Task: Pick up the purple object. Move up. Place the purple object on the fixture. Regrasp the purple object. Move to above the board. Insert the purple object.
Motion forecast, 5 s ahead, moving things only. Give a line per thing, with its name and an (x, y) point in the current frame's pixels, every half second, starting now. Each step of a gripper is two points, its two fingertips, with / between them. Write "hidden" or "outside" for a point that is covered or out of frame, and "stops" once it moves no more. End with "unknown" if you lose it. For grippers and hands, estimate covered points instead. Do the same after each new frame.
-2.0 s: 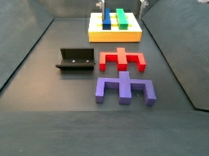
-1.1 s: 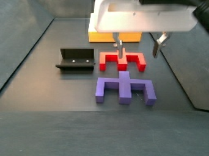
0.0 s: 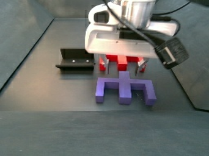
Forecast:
purple three-pronged block: (125, 87) (125, 87) (124, 87) (123, 87) (122, 87) (123, 85) (123, 83) (124, 78) (120, 70) (108, 62) (95, 56)
gripper: (107, 72)/(134, 74) (106, 78)/(131, 80) (106, 79)/(131, 81) (107, 75)/(132, 77) (115, 78)/(126, 79) (115, 77)/(126, 78) (114, 75)/(125, 76) (115, 73)/(126, 73) (115, 60)/(127, 61) (102, 52)/(115, 53) (90, 47)/(103, 49)

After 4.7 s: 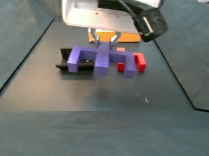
purple three-pronged block: (102, 59) (90, 54) (80, 48) (73, 42) (69, 38) (66, 33) (70, 41) (74, 49) (75, 52) stops
gripper: (97, 50)/(110, 51) (87, 45)/(99, 47) (77, 38)/(90, 40) (71, 32)/(83, 34) (64, 29)/(76, 31) (63, 20)/(75, 22) (67, 36)/(78, 37) (70, 37)/(80, 38) (66, 38)/(86, 40) (65, 30)/(89, 33) (64, 28)/(89, 30)

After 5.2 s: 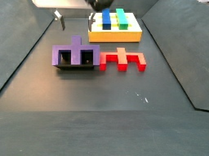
gripper: (63, 28)/(89, 29) (59, 28)/(85, 26) (56, 29)/(83, 26) (62, 29)/(87, 27) (64, 38)/(89, 37) (63, 42)/(87, 42) (64, 42)/(88, 42) (64, 43)/(88, 43) (69, 44)/(83, 44) (69, 44)/(80, 44) (70, 44)/(80, 44)

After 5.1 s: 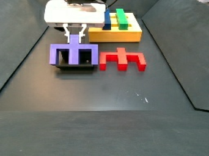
purple three-pronged block: (74, 51) (69, 27) (65, 3) hidden hidden hidden hidden hidden hidden (113, 1) (114, 3)
gripper: (69, 44)/(80, 44) (69, 43)/(80, 43) outside outside outside outside outside outside outside outside outside

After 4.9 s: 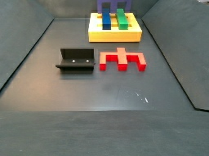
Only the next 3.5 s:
purple three-pronged block: (114, 3) (114, 5) (114, 7) (113, 8) stops
gripper: outside outside (110, 1)/(118, 1) stops

